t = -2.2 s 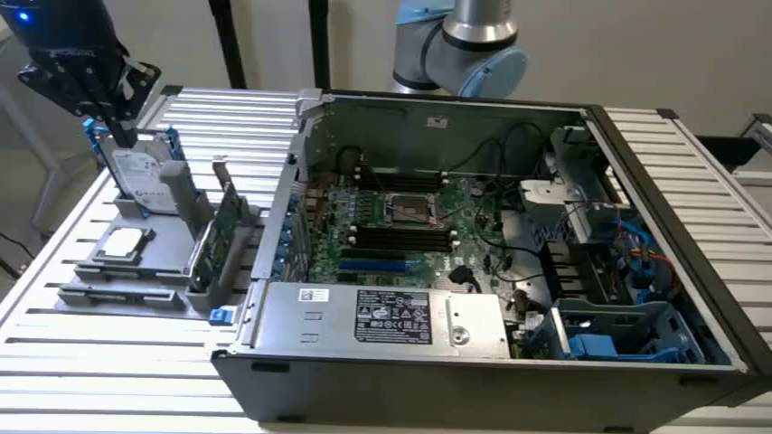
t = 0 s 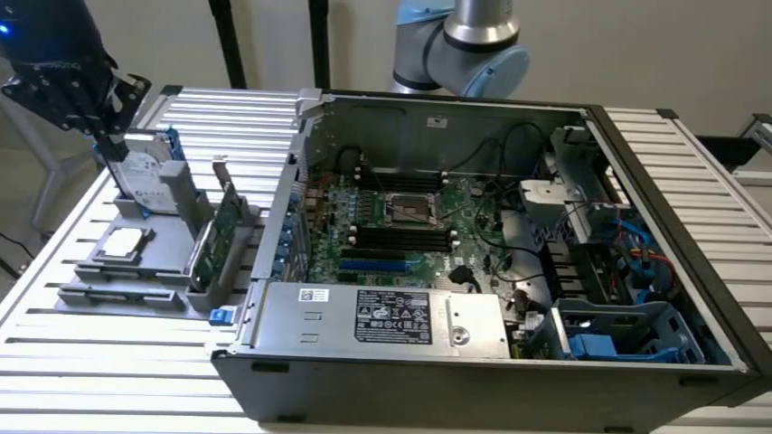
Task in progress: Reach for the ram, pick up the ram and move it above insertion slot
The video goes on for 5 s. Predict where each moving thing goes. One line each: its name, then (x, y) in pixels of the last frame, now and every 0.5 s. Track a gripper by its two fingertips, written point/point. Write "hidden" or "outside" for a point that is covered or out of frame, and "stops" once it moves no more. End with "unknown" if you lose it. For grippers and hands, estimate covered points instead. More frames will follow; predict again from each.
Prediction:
gripper: (125, 155)/(124, 155) (115, 169)/(114, 169) (104, 183)/(103, 183) (93, 198)/(92, 198) stops

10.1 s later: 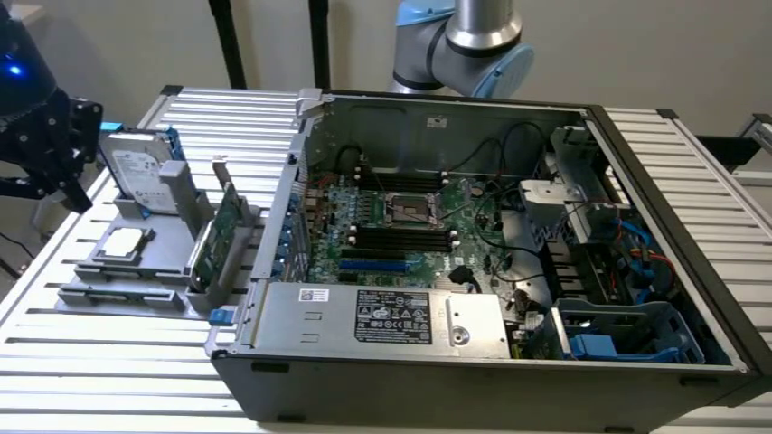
gripper: (84, 209)/(84, 209) (85, 211)/(84, 211) (86, 213)/(85, 214) (87, 215)/(87, 216) (89, 217)/(89, 218) (87, 218)/(87, 218) (84, 218)/(84, 218) (88, 212)/(81, 226) (92, 213)/(82, 234) (92, 219)/(82, 239) (94, 226)/(84, 246)

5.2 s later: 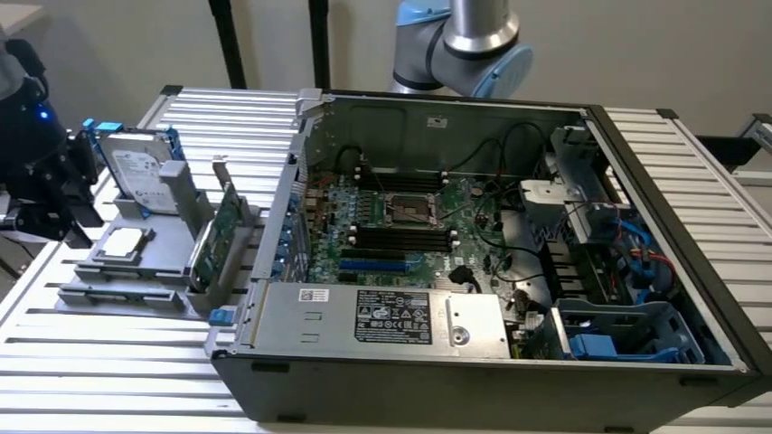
gripper: (95, 228)/(85, 248) (97, 234)/(87, 254) (99, 240)/(90, 260) (102, 246)/(92, 266) (104, 252)/(95, 272) (106, 257)/(97, 277) (109, 263)/(100, 283) (111, 268)/(103, 288) (115, 272)/(106, 292) (117, 277)/(109, 296) (120, 281)/(112, 301)

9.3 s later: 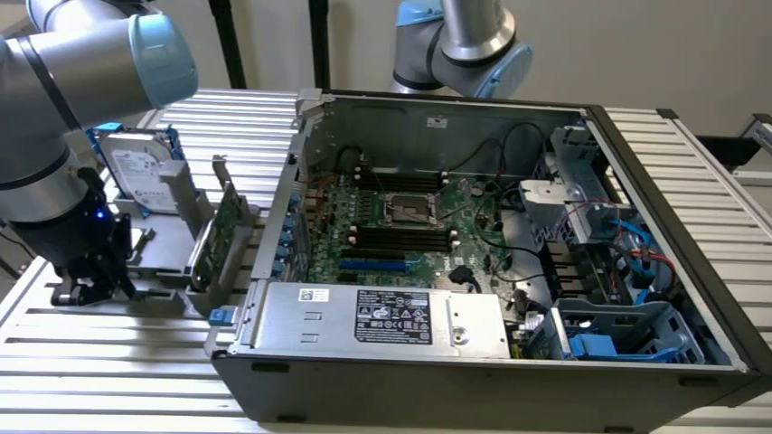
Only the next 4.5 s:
green RAM stick: (119, 297) (119, 296) (119, 295) (119, 295) (117, 291) (113, 283) (108, 275) (103, 264) (104, 252) (106, 242)
gripper: (125, 297)/(124, 300) (126, 297)/(124, 300) (126, 297)/(124, 300) (125, 297)/(124, 299) (124, 294)/(122, 297) (119, 288)/(118, 290) (112, 277)/(110, 280) (106, 266)/(104, 268) (105, 253)/(104, 256) (109, 241)/(108, 243)

